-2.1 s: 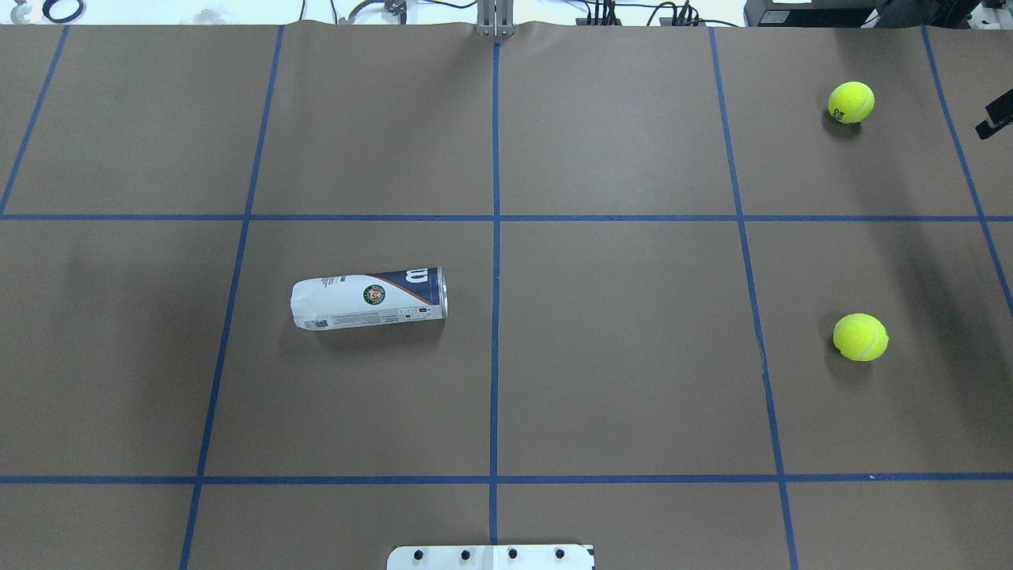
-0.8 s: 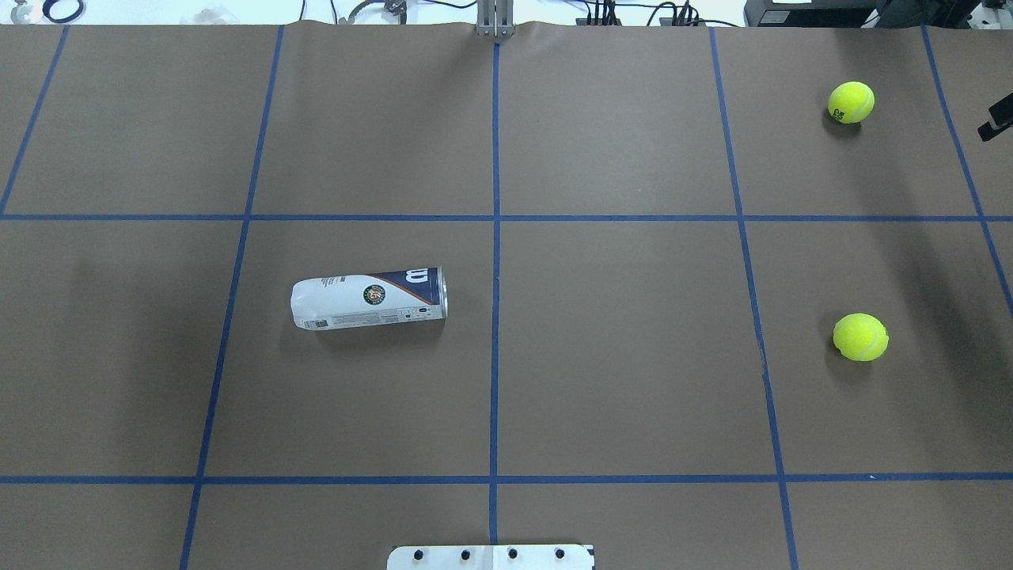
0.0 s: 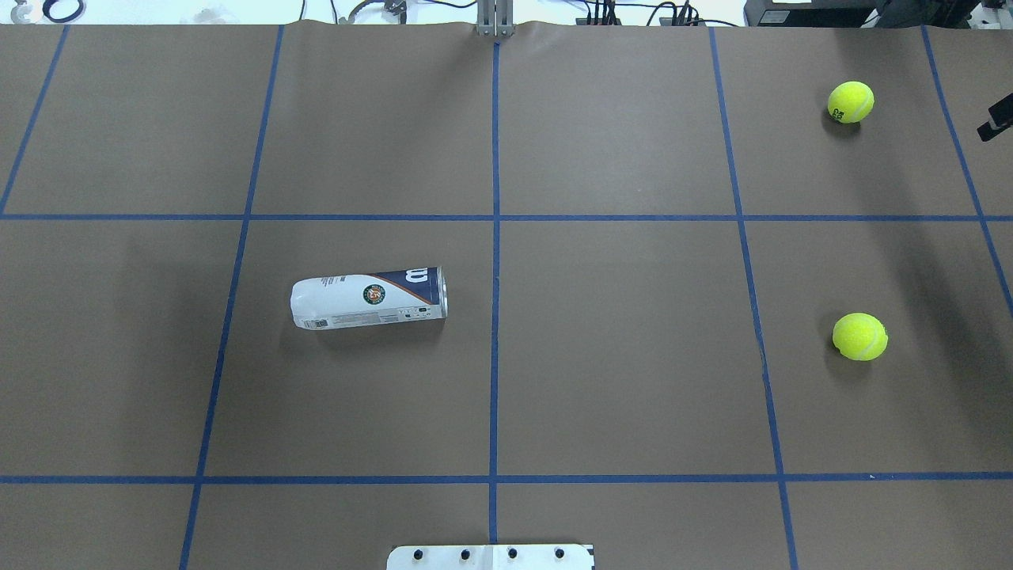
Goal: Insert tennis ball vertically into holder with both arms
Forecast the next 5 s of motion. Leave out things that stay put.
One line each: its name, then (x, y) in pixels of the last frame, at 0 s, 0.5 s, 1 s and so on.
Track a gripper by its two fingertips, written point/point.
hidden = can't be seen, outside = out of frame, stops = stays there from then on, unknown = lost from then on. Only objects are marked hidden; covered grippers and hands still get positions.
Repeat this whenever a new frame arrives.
tennis ball can: (370, 299) (370, 299) (370, 299) (370, 299) (370, 299) (370, 299) (370, 299) (370, 299) (370, 299) (370, 299) (392, 276)
robot's left gripper: outside/(9, 155) (143, 110)/(177, 142) (278, 119)/(308, 155) (378, 166)/(396, 214) (425, 209)/(434, 262) (443, 234)/(447, 289) (441, 245)/(444, 300) (438, 260)/(440, 315) (437, 270)/(439, 324) stops

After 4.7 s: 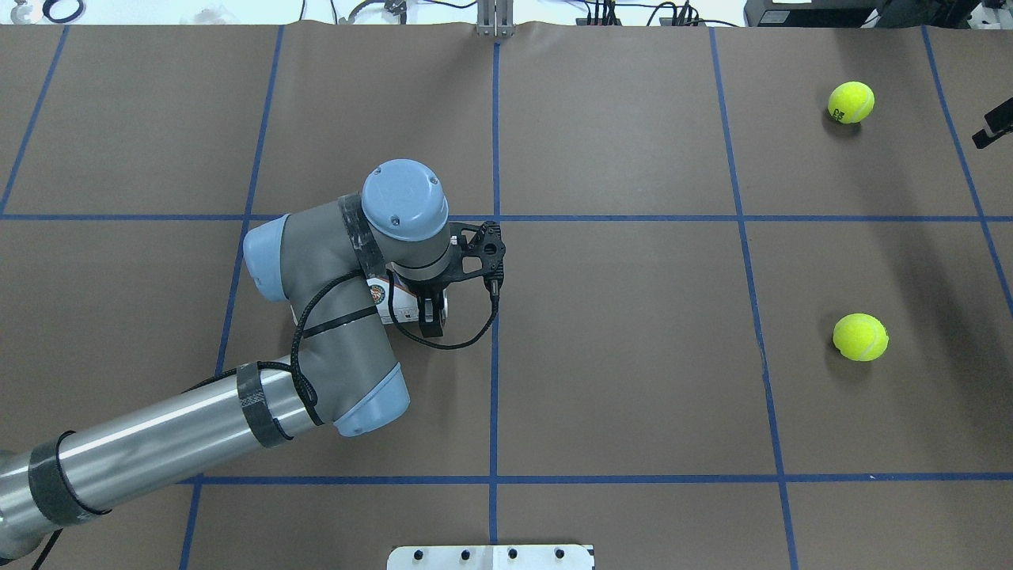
tennis ball can: (370, 299) (406, 262) (442, 224) (473, 186) (497, 153) (495, 153) (489, 182) (496, 204) (503, 224) (506, 237) (506, 241)
robot's left gripper: (434, 274)/(435, 326) (439, 272)/(441, 316) (478, 196)/(491, 242) (506, 106)/(537, 149) (501, 76)/(542, 110) (478, 93)/(521, 123) (473, 130)/(515, 163) (489, 165)/(530, 200) (491, 176)/(532, 212) (495, 188)/(535, 223) (493, 192)/(536, 229)
robot's right gripper: (978, 143)/outside (977, 141)/outside (975, 139)/outside (973, 139)/outside (971, 137)/outside (968, 136)/outside (963, 139)/outside stops

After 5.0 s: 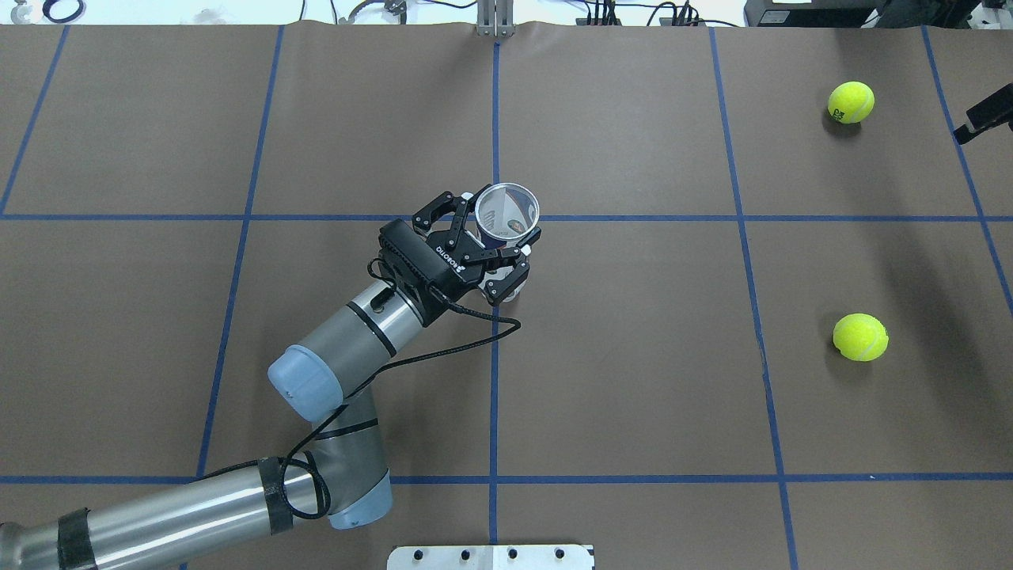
yellow tennis ball: (859, 337) (859, 337) (859, 337) (859, 337) (859, 337) (859, 337) (859, 337) (861, 337) (858, 339) (811, 299) (709, 217)
robot's right gripper: (959, 139)/(1010, 130) (941, 138)/(992, 130) (873, 185)/(925, 178) (855, 261)/(907, 249) (843, 311)/(895, 292) (840, 334)/(892, 311) (842, 344)/(894, 321) (839, 349)/(889, 326) (834, 345)/(874, 326) (799, 312)/(837, 298) (683, 216)/(727, 217)

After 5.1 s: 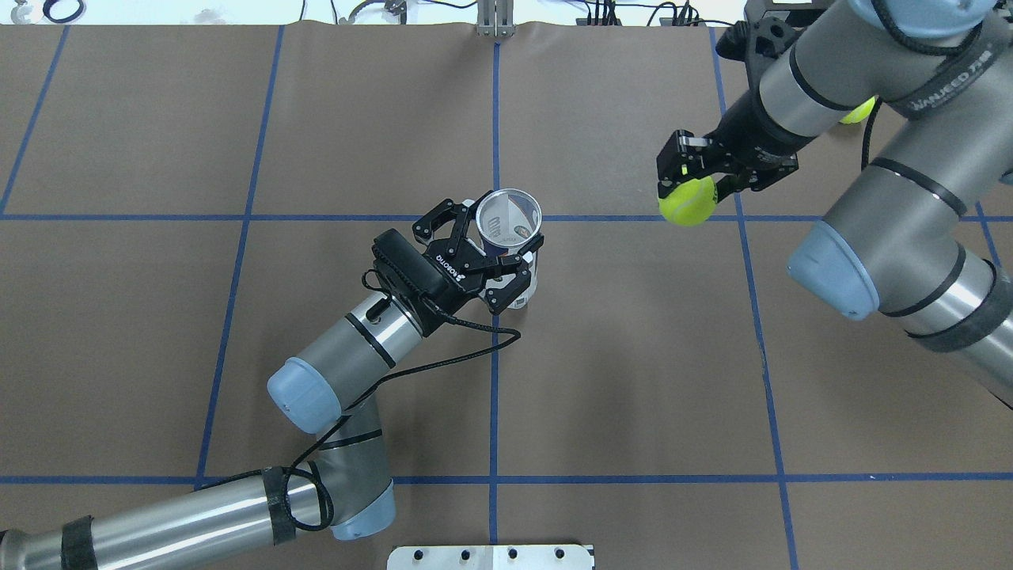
yellow tennis ball: (687, 199) (620, 168) (555, 141) (527, 183) (510, 211) (508, 217) (508, 218) (508, 218) hidden hidden hidden
robot's right gripper: (664, 197)/(710, 201) (587, 132)/(637, 149) (526, 131)/(578, 150) (492, 181)/(543, 197) (485, 202)/(536, 216) (482, 206)/(533, 220) (482, 207)/(533, 221) (482, 207)/(533, 221) (475, 202)/(546, 221) (573, 164)/(641, 182) (749, 94)/(812, 95)

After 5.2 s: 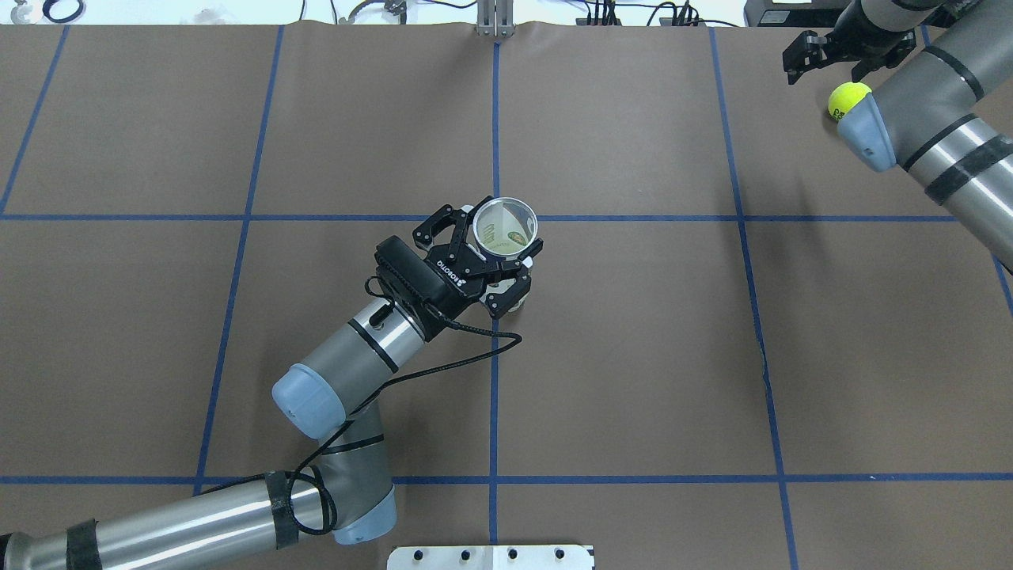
yellow tennis ball: (850, 103) (850, 103) (849, 102) (840, 94) (831, 86) (817, 79) (700, 110) (569, 185) (516, 218) (507, 215) (503, 214)
robot's right gripper: (793, 81)/(852, 78) (831, 82)/(889, 76) (821, 101)/(876, 98) (828, 106)/(881, 102) (833, 99)/(873, 95) (799, 72)/(839, 72) (682, 95)/(726, 109) (544, 173)/(591, 199) (493, 202)/(541, 227) (481, 198)/(528, 223) (483, 197)/(530, 221)

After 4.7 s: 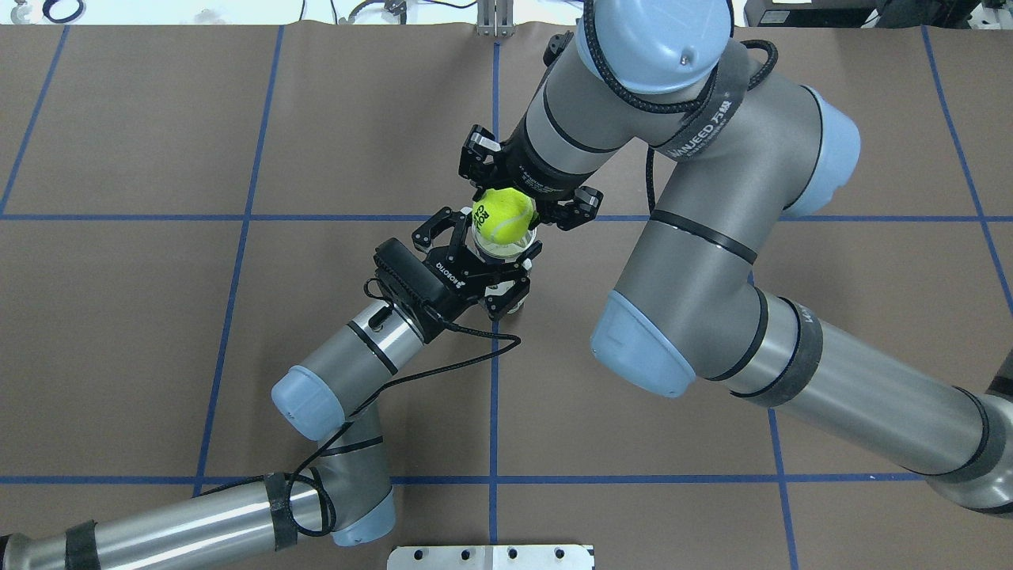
yellow tennis ball: (503, 214) (503, 215) (503, 217) (502, 236) (500, 252) (498, 250) (489, 246) (484, 243) (502, 250) stops
robot's left gripper: (493, 205)/(537, 242) (493, 206)/(537, 243) (493, 206)/(536, 243) (492, 206)/(536, 244) (491, 206)/(536, 244) (490, 201)/(535, 239) (486, 197)/(533, 236) (440, 202)/(488, 241) (423, 208)/(471, 248) (354, 191)/(404, 229) (193, 126)/(249, 152)
robot's right gripper: (481, 198)/(528, 223) (483, 197)/(530, 221) (482, 200)/(529, 224) (480, 201)/(533, 228) (481, 188)/(547, 222) (551, 151)/(616, 183) (584, 135)/(649, 165) (593, 125)/(658, 156) (598, 123)/(663, 155) (639, 113)/(704, 141) (734, 101)/(801, 115)

